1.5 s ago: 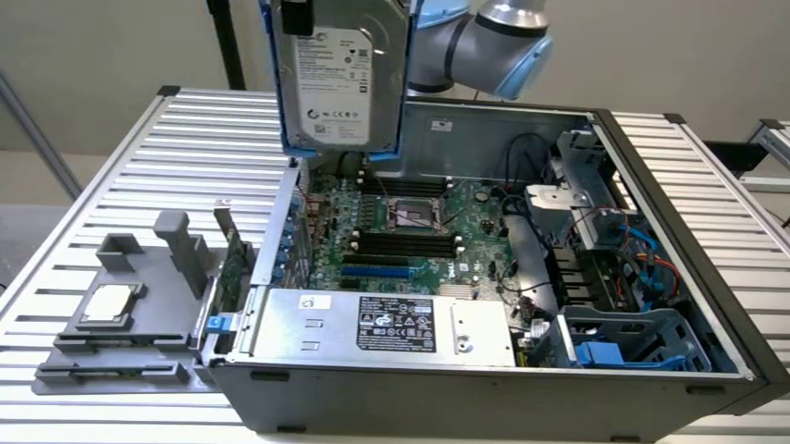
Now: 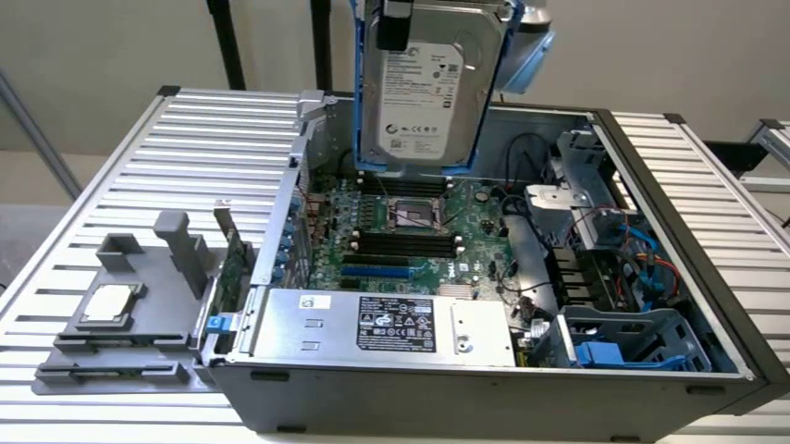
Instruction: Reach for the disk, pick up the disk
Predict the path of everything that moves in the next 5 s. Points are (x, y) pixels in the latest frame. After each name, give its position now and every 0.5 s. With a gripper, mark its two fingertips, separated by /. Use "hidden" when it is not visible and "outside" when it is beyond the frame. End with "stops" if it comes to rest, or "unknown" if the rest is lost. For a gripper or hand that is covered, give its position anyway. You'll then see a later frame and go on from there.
hard disk in blue caddy: (427, 88) (459, 94) (488, 102) (515, 110) (537, 118) (560, 127) (585, 135) (610, 144) (636, 153) (661, 162) (687, 171)
gripper: (392, 30)/(393, 45) (423, 36)/(426, 52) (454, 43)/(459, 59) (478, 51)/(484, 68) (500, 59)/(508, 77) (523, 68)/(532, 86) (547, 76)/(557, 96) (573, 85)/(585, 105) (600, 93)/(614, 114) (628, 100)/(644, 122) (657, 108)/(675, 131)

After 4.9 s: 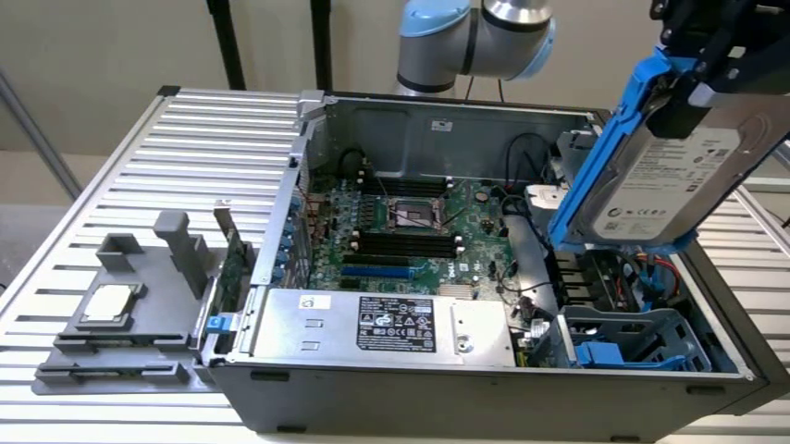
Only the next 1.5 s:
hard disk in blue caddy: (681, 169) (708, 179) (731, 191) (749, 201)
gripper: (651, 106)/(668, 129) (679, 114)/(698, 138) (704, 125)/(725, 150) (727, 140)/(751, 166)

